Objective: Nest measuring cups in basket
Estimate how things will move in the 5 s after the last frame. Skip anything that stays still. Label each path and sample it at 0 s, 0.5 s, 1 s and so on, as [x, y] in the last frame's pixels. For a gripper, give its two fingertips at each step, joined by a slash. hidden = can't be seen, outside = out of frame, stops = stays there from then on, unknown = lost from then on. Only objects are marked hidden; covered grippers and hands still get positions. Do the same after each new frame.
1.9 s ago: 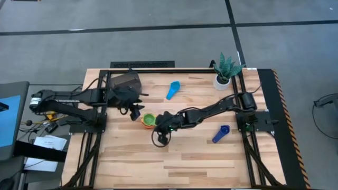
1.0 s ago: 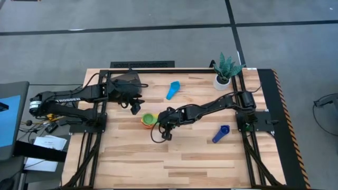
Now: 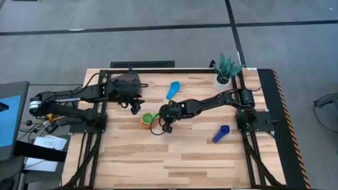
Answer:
light blue measuring cup: [173, 90] [173, 90] [173, 90] [174, 90] [174, 92] [173, 91] [172, 90] [173, 92] [176, 100] [174, 102] [169, 105]
robot's left gripper: [143, 96]/[145, 101] [142, 96]/[145, 100] [142, 87]/[145, 91] [140, 82]/[142, 86] [140, 82]/[142, 86] [140, 82]/[142, 86] [140, 82]/[143, 86] [140, 82]/[143, 86] [140, 82]/[143, 86] [142, 81]/[144, 85] [144, 85]/[146, 89]
robot's right gripper: [162, 119]/[162, 119] [160, 114]/[160, 114] [169, 87]/[171, 86] [173, 86]/[179, 84] [174, 89]/[178, 88] [174, 89]/[177, 88] [176, 92]/[184, 91] [176, 94]/[184, 94] [178, 95]/[179, 95] [176, 96]/[177, 96] [167, 97]/[167, 96]

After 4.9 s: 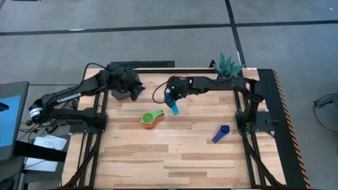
light blue measuring cup: [171, 103] [164, 111] [162, 108] [154, 113] [153, 113] stops
robot's left gripper: [143, 84]/[145, 87] [146, 94]/[148, 98] [147, 101]/[149, 104] [141, 103]/[144, 106] [135, 106]/[139, 109] [135, 106]/[138, 109] [135, 107]/[138, 110] [134, 105]/[138, 107] [131, 100]/[135, 102] stops
robot's right gripper: [170, 96]/[170, 95] [160, 104]/[160, 104] [156, 103]/[156, 102] [148, 109]/[148, 109] [147, 111]/[146, 110] [145, 112]/[145, 112] [144, 113]/[144, 112] [144, 114]/[143, 113] [145, 115]/[142, 112] [144, 109]/[143, 106] [152, 96]/[152, 94]

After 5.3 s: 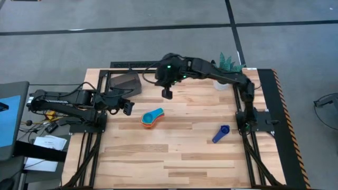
dark blue measuring cup: [222, 134] [222, 134] [222, 134] [222, 134] [222, 134] [222, 134] [222, 136] [220, 139] [220, 140] [217, 139] [212, 137]
robot's left gripper: [131, 101]/[135, 103] [134, 99]/[138, 101] [156, 99]/[159, 102] [173, 107]/[175, 110] [176, 108]/[178, 111] [176, 113]/[177, 117] [170, 111]/[171, 116] [169, 105]/[170, 109] [169, 103]/[169, 108] [168, 103]/[168, 107] [160, 98]/[160, 103]
robot's right gripper: [155, 86]/[155, 85] [169, 91]/[169, 90] [198, 99]/[198, 99] [220, 118]/[220, 118] [228, 130]/[232, 129] [221, 130]/[229, 130] [223, 133]/[228, 133] [219, 134]/[223, 134] [226, 133]/[230, 133] [223, 134]/[227, 134] [216, 130]/[216, 129]

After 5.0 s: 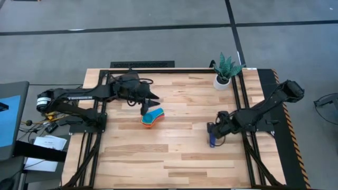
dark blue measuring cup: [212, 137] [187, 113] [164, 103] [160, 100] [158, 102] [157, 109] [155, 111] [153, 113] [153, 115] stops
robot's left gripper: [160, 98]/[160, 103] [143, 95]/[144, 100] [131, 93]/[134, 96] [128, 92]/[132, 94] [130, 94]/[134, 95] [132, 97]/[136, 99] [131, 100]/[135, 103] [124, 94]/[128, 97] stops
robot's right gripper: [216, 130]/[216, 129] [189, 105]/[189, 105] [161, 98]/[161, 98] [155, 100]/[155, 100] [153, 98]/[153, 97] [152, 109]/[152, 109] [149, 110]/[149, 110] [147, 111]/[147, 111] [147, 111]/[147, 111] [146, 115]/[146, 115] [147, 116]/[145, 114]

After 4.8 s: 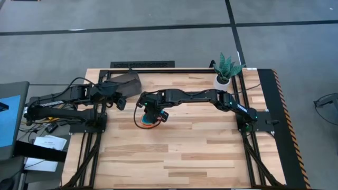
robot's left gripper: [123, 94]/[127, 97] [123, 94]/[127, 97] [125, 93]/[129, 95] [146, 101]/[149, 102] [146, 102]/[147, 103] [152, 107]/[152, 107] [153, 106]/[153, 106] [153, 106]/[153, 106] [157, 112]/[157, 112] [153, 104]/[153, 104] [135, 93]/[136, 94]
robot's right gripper: [146, 116]/[145, 115] [147, 114]/[144, 111] [146, 93]/[146, 92] [158, 70]/[158, 70] [170, 59]/[170, 59] [170, 59]/[170, 59] [170, 60]/[170, 59] [169, 61]/[169, 61] [168, 62]/[168, 62] [170, 66]/[170, 65] [162, 91]/[162, 85]

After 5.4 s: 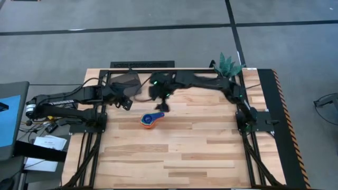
green measuring cup: [151, 118] [151, 118] [150, 118] [148, 118] [148, 117] [147, 117] [146, 116] [144, 113] stops
yellow measuring cup: [151, 119] [151, 119] [150, 119] [148, 119] [148, 118] [147, 118] [146, 117] [145, 114] stops
orange measuring cup: [151, 122] [151, 122] [150, 122] [149, 121] [149, 121] [148, 120] [147, 119] [146, 117] stops
light blue measuring cup: [151, 117] [151, 117] [149, 117] [148, 116] [148, 116] [147, 115] [146, 114] [144, 111] [144, 109] [141, 109] [137, 110]
dark blue measuring cup: [152, 117] [152, 117] [150, 117] [148, 116] [148, 115] [147, 114] [146, 114] [144, 111] [144, 108] [143, 105] [140, 101]
robot's left gripper: [125, 95]/[130, 98] [123, 95]/[128, 98] [123, 95]/[128, 98] [123, 95]/[128, 98] [123, 96]/[128, 99] [122, 94]/[127, 97] [120, 92]/[126, 94] [117, 88]/[123, 90] [118, 89]/[123, 90] [123, 92]/[128, 94] [126, 94]/[132, 95]
robot's right gripper: [156, 110]/[154, 97] [159, 122]/[155, 111] [157, 120]/[154, 109] [156, 120]/[154, 111] [156, 119]/[154, 111] [155, 117]/[154, 113] [155, 116]/[154, 112] [152, 113]/[151, 108] [153, 110]/[152, 107] stops

